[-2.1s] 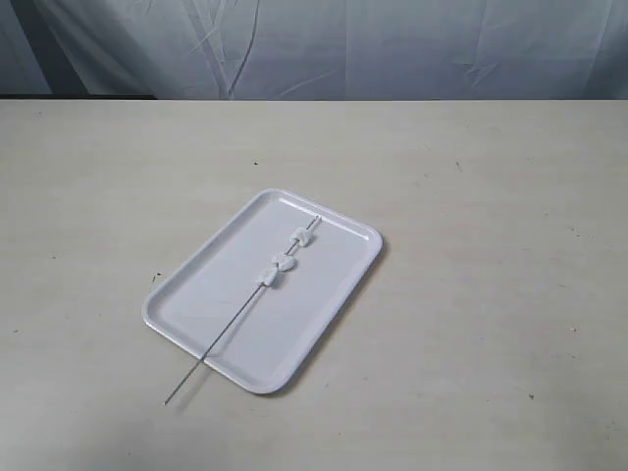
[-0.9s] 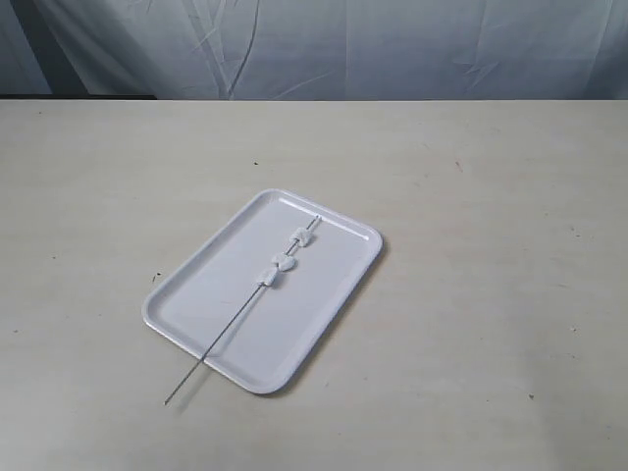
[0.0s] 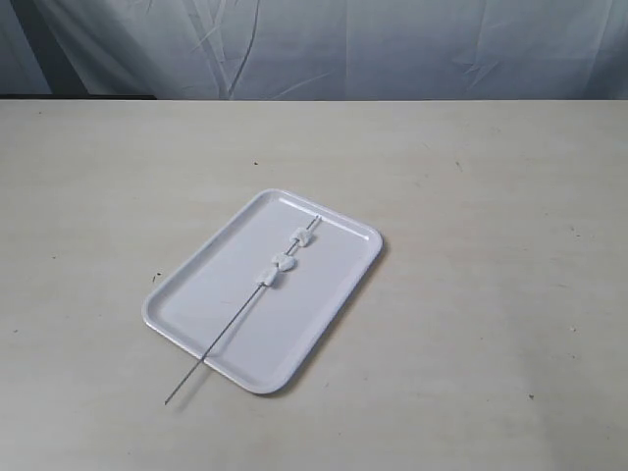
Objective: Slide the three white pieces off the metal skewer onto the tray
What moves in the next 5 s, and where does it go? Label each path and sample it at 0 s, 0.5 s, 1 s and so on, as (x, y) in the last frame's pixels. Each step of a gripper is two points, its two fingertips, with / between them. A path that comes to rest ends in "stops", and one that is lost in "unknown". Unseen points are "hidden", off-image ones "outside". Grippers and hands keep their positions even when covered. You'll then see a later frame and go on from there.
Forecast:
robot's left gripper: outside outside outside (106, 140)/(143, 163) (207, 275)/(236, 292) (234, 281)/(265, 297) (204, 308)/(235, 328) (208, 314)/(238, 339) (210, 320)/(239, 347) (211, 320)/(233, 340) (218, 326)/(236, 344)
robot's right gripper: outside outside outside outside (521, 210)/(521, 210) (397, 164)/(428, 169) (387, 163)/(421, 169) stops

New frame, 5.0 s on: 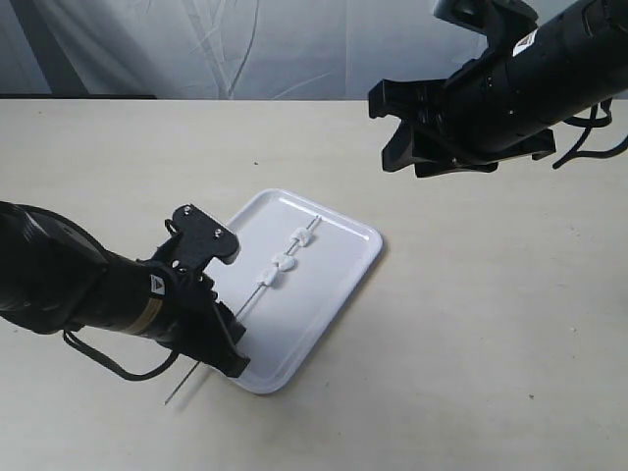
metal skewer: (242, 310) (248, 311) (247, 310) (237, 299) (252, 291) (263, 287) (266, 284) (269, 281) (266, 291) (252, 308) (242, 328)
white piece: (302, 236) (324, 249) (321, 243) (314, 209) (330, 179) (343, 168) (346, 163) (349, 158) (346, 165) (351, 156) (347, 163)
white piece: (284, 262) (299, 272) (296, 266) (290, 240) (308, 217) (321, 208) (324, 205) (326, 201) (322, 211) (311, 225) (297, 250)
white piece: (267, 277) (280, 284) (279, 280) (270, 258) (286, 239) (299, 232) (301, 229) (303, 227) (298, 238) (287, 252) (273, 279)
robot's left gripper: (218, 326)/(236, 344) (226, 334)/(227, 336) (229, 329)/(230, 330) (214, 317)/(216, 318) (245, 322)/(247, 323) (249, 313)/(251, 314) (260, 319)/(261, 320) (259, 314)/(261, 315) (259, 320)/(260, 321) (243, 348)/(244, 349) (218, 375)/(220, 376)
robot's right gripper: (383, 162)/(416, 169) (383, 162)/(416, 169) (385, 173)/(419, 179) (359, 209)/(389, 219) (326, 164)/(351, 181) (330, 160)/(355, 177) (336, 154)/(361, 171) (350, 161)/(352, 162) (356, 159)/(357, 160) stops

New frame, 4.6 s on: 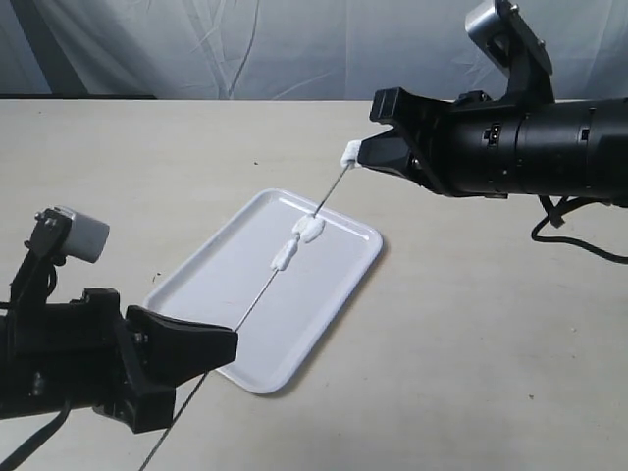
metal skewer: (248, 312) (241, 332) (225, 344) (204, 337) (193, 323) (188, 310) (186, 300) (191, 303) (187, 323) (182, 353) (186, 369)
white piece: (352, 154) (346, 165) (348, 182) (329, 239) (309, 275) (300, 279) (293, 282) stops
white piece: (309, 228) (294, 256) (277, 273) (254, 266) (240, 248) (234, 231) (231, 217) (237, 220) (239, 210) (243, 190) (264, 171)
white piece: (285, 255) (270, 285) (252, 300) (231, 292) (219, 275) (215, 258) (212, 245) (218, 247) (210, 274) (195, 314) (200, 336)
robot's left gripper: (240, 348)/(241, 349) (214, 383)/(215, 384) (211, 414)/(212, 416) (179, 371)/(181, 372) (172, 364)/(174, 364) (163, 349)/(164, 350) (182, 335)/(184, 336) (184, 337)/(185, 337) (172, 394)/(173, 395) (165, 420)/(166, 421) (166, 446)/(167, 447)
robot's right gripper: (363, 152)/(364, 153) (358, 156)/(360, 157) (358, 180)/(359, 181) (329, 234)/(330, 234) (302, 251)/(309, 253) (244, 252)/(269, 262) (221, 237)/(245, 247) (233, 231)/(237, 233) (257, 228)/(259, 228) (250, 191)/(251, 191) (266, 177)/(268, 177)

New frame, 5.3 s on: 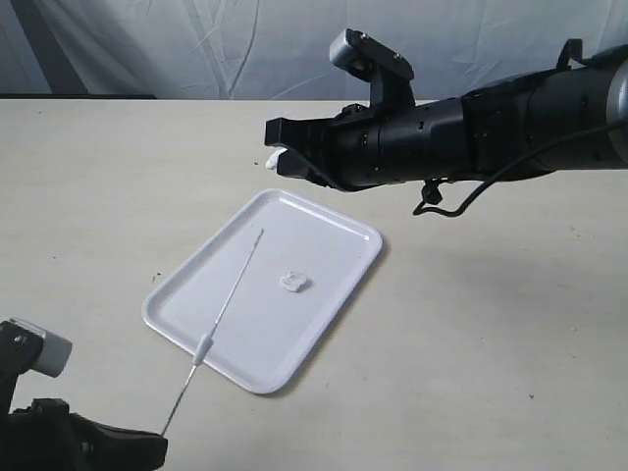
metal skewer: (189, 379) (163, 336) (149, 286) (158, 287) (168, 289) (189, 280) (198, 265) (193, 261) (192, 279) (196, 291) (199, 280)
white piece: (276, 160) (283, 235) hidden hidden (267, 282) stops
white piece: (203, 349) (177, 293) (162, 237) (174, 242) (185, 246) (209, 236) (215, 224) (209, 223) (208, 235) (213, 242) (213, 227)
robot's left gripper: (162, 448)/(163, 449) (151, 388)/(153, 388) (144, 332)/(145, 333) (125, 331)/(126, 331) (153, 324)/(155, 324) (179, 316)/(181, 317) (188, 305)/(189, 305) (183, 301)/(185, 302) (184, 322)/(185, 323) (184, 350)/(186, 351) (184, 365)/(186, 366)
robot's right gripper: (278, 167)/(279, 167) (282, 244)/(284, 244) (257, 278)/(270, 281) (219, 265)/(251, 276) (183, 239)/(220, 246) (188, 220)/(226, 228) (192, 224)/(223, 230) (204, 226)/(212, 228) (211, 229)/(214, 230) (219, 233)/(221, 234) (218, 213)/(220, 213)

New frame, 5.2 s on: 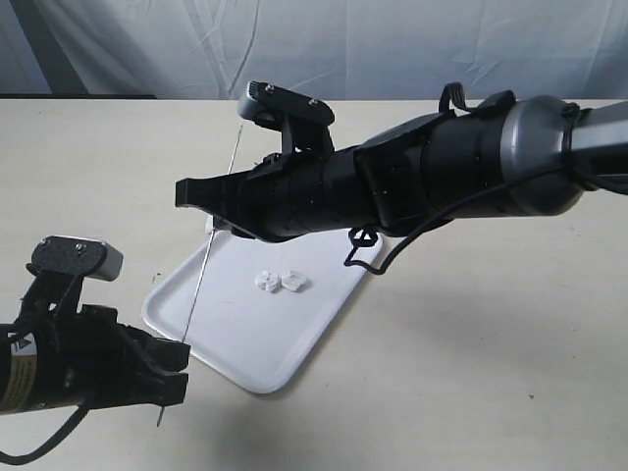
metal skewer: (200, 276) (200, 276) (204, 279) (207, 287) (214, 315) (213, 330) (210, 336) (212, 339) (204, 314) (190, 276) (190, 277)
white piece: (213, 221) (209, 215) (212, 214) (215, 217) (242, 193) (246, 180) (244, 168) hidden hidden hidden (256, 271)
robot's left gripper: (184, 365)/(186, 366) (190, 365)/(192, 365) (197, 367)/(198, 368) (201, 375)/(203, 375) (199, 411)/(201, 412) (183, 450)/(184, 451) (190, 455)/(191, 456) outside (167, 439)/(169, 440) (164, 366)/(165, 366) (153, 402)/(155, 403)
robot's right gripper: (219, 211)/(221, 211) (212, 207)/(215, 208) (214, 206)/(216, 207) (219, 204)/(221, 204) (253, 177)/(255, 178) (252, 183)/(254, 183) (247, 148)/(249, 148) (289, 111)/(292, 112) (292, 151)/(294, 151) (256, 248)/(258, 249) (230, 248)/(267, 252)

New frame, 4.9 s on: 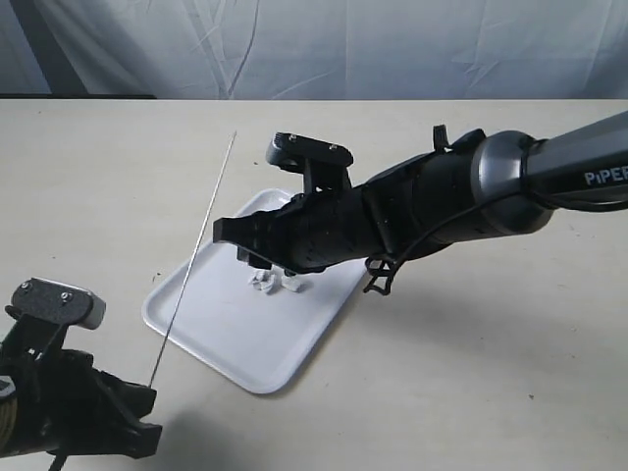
metal skewer: (187, 279) (201, 272) (217, 274) (236, 283) (238, 300) (237, 307) stops
robot's left gripper: (149, 395)/(151, 396) (172, 381)/(173, 382) (175, 371)/(176, 371) (194, 392)/(195, 392) (194, 373)/(215, 380) (177, 293)/(208, 307) outside/(38, 166) outside/(4, 225) outside outside outside
robot's right gripper: (233, 253)/(268, 257) (267, 197)/(308, 196) (301, 161)/(346, 163) (292, 159)/(337, 163) (282, 138)/(328, 145) (313, 156)/(355, 148) (453, 203)/(494, 194) (615, 122)/outside outside outside outside

